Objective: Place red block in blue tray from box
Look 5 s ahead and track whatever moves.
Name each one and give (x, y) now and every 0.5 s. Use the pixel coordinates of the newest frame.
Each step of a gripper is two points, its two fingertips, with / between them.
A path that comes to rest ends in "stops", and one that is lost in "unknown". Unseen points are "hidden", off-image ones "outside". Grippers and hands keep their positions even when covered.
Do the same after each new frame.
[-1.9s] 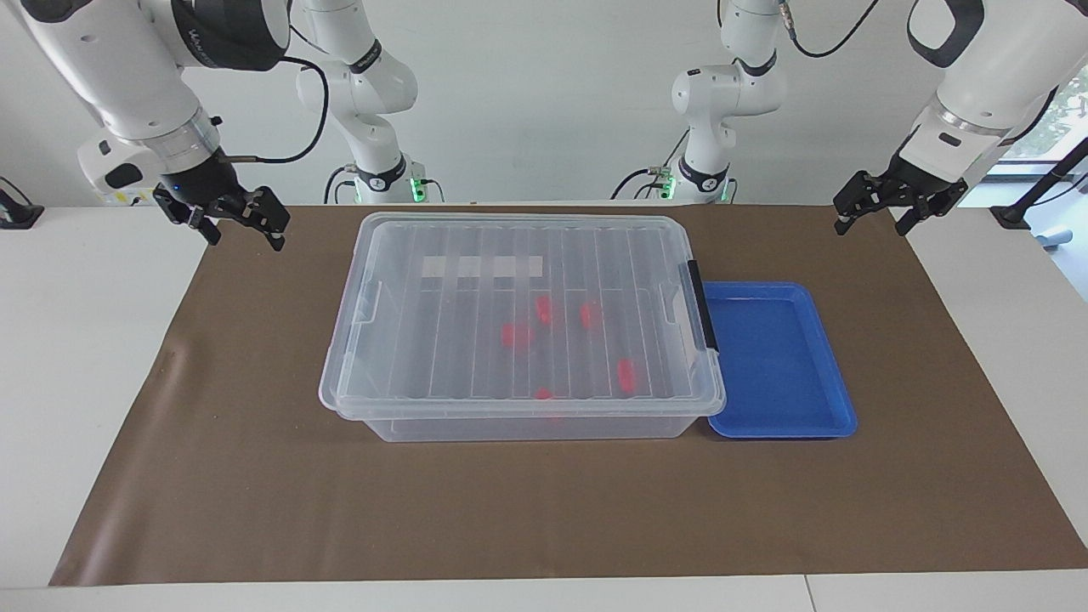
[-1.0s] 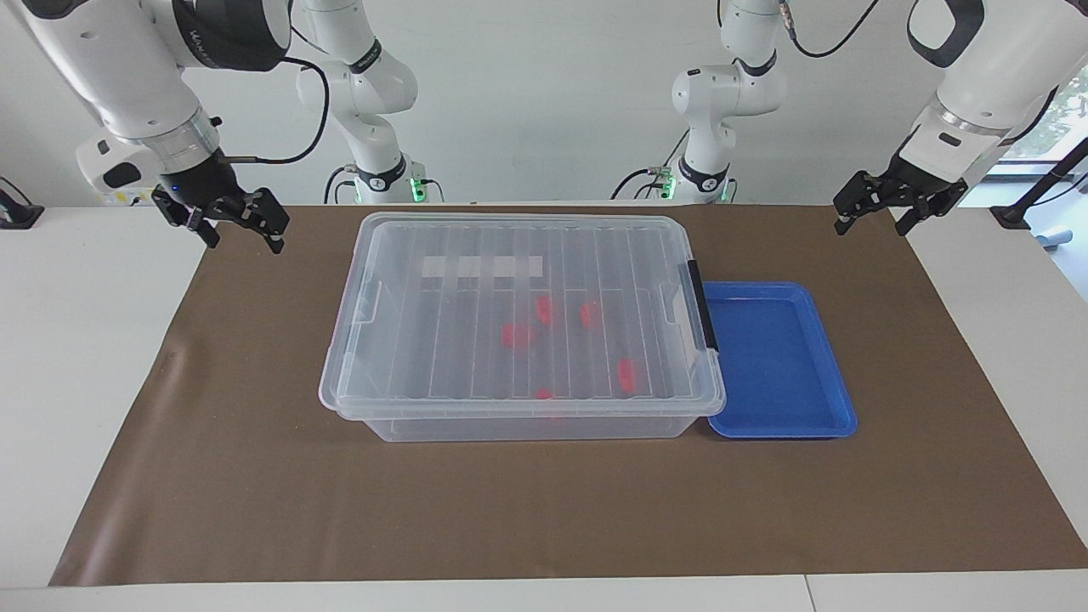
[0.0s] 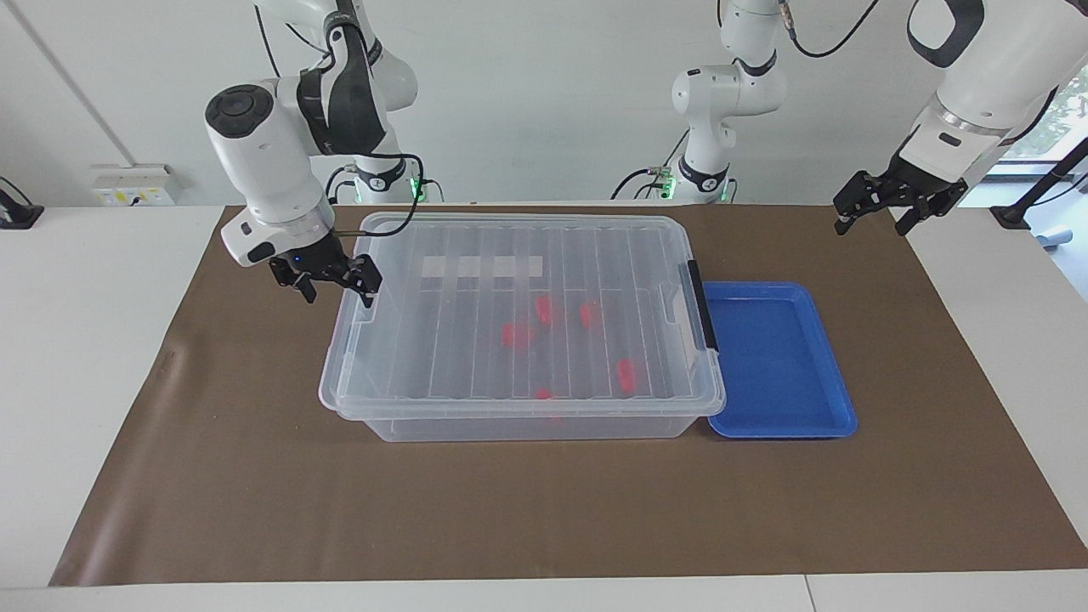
clear plastic box lid: (520, 308) (520, 308) (511, 308) (486, 308) (462, 308) (438, 308) (418, 308) (406, 308) (395, 308) stops
robot's left gripper: (846, 229)/(903, 228) (846, 229)/(903, 228) (846, 229)/(903, 228) (846, 229)/(903, 228) (846, 229)/(903, 228) (846, 229)/(903, 228) (846, 229)/(903, 228) (845, 228)/(902, 228) (787, 240)/(846, 245) (678, 248)/(735, 255) (625, 296)/(677, 299)
robot's right gripper: (316, 302)/(369, 305) (306, 306)/(358, 308) (285, 307)/(338, 307) (265, 308)/(319, 306) (240, 309)/(294, 304) (220, 308)/(275, 302) (201, 308)/(257, 300) (188, 307)/(244, 298) (177, 306)/(234, 297) (172, 304)/(231, 295) (180, 282)/(242, 272)

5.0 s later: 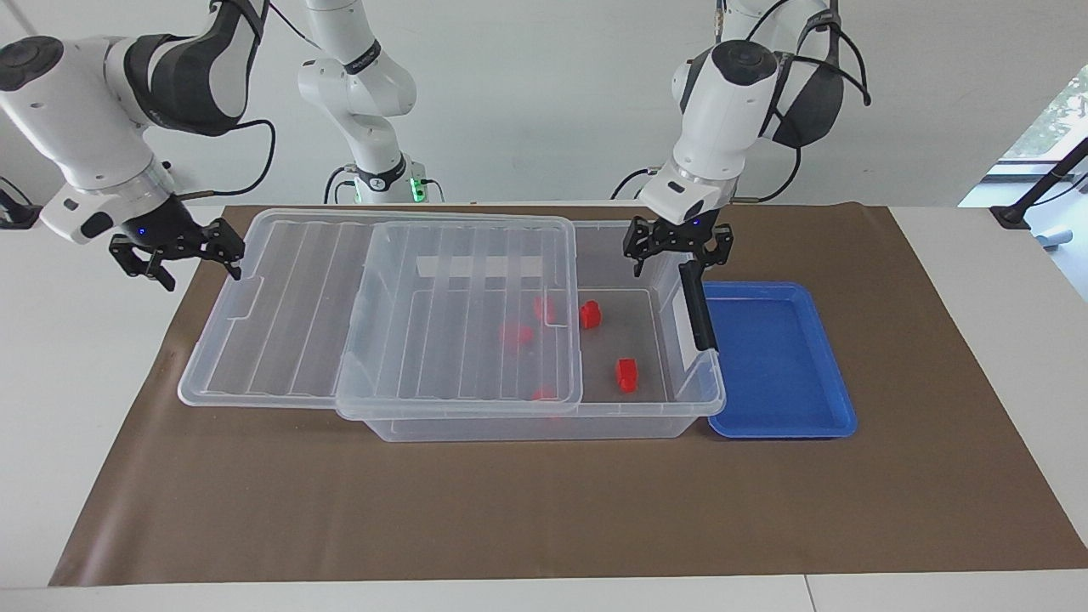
clear plastic box lid: (391, 308) (391, 308) (391, 308) (391, 308) (391, 308) (391, 308) (391, 308) (391, 308) (391, 308) (396, 308) (424, 308)
red block: (627, 374) (627, 374) (627, 374) (627, 373) (627, 367) (652, 326) (724, 302) (762, 348) (775, 372) stops
robot's left gripper: (623, 300)/(675, 303) (608, 332)/(657, 334) (605, 355)/(651, 357) (606, 370)/(641, 371) (617, 366)/(634, 367) (654, 292)/(673, 293) (749, 304)/(767, 303) (766, 345)/(784, 345) (767, 370)/(784, 370) (760, 363)/(807, 362) (781, 317)/(834, 318)
robot's right gripper: (181, 281)/(243, 272) (179, 254)/(243, 247) (201, 239)/(263, 237) (222, 241)/(282, 237) (222, 240)/(283, 236) (221, 240)/(281, 236) (222, 241)/(281, 236) (211, 261)/(224, 261) (208, 304)/(209, 304) (215, 311)/(215, 311) (251, 316)/(252, 316)

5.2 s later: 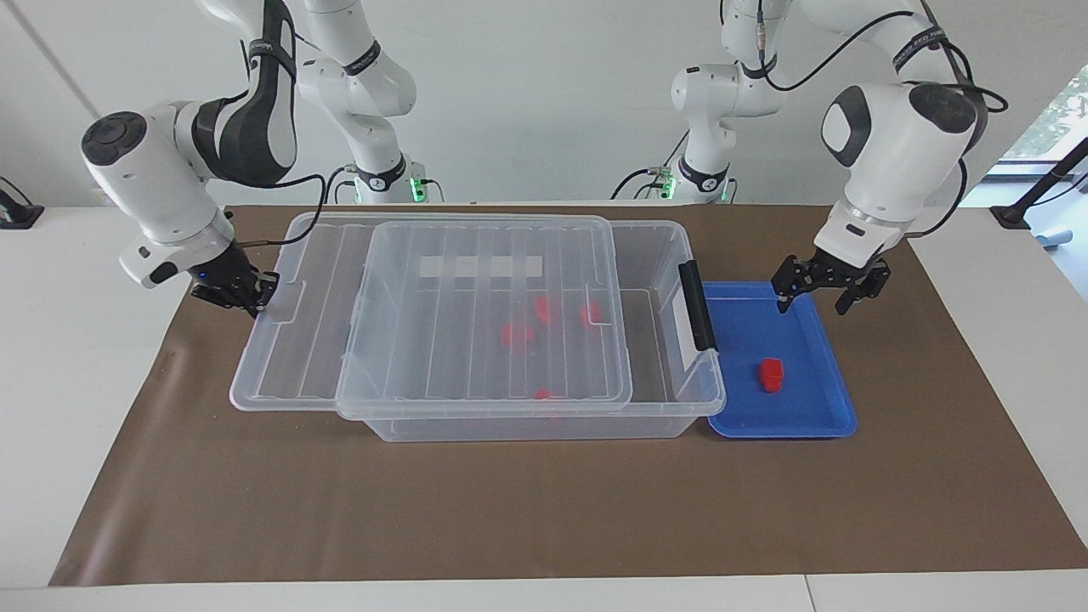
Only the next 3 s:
clear plastic box lid: (437, 308) (475, 308) (497, 308) (516, 308) stops
robot's left gripper: (793, 300)/(849, 301) (831, 249)/(891, 251) (837, 234)/(898, 237) (830, 231)/(890, 235) stops
robot's right gripper: (265, 317)/(266, 316) (299, 317)/(300, 317) (324, 315)/(325, 315) (337, 314)/(337, 314) (332, 309)/(336, 309) (255, 250)/(302, 254) (225, 228)/(284, 233)

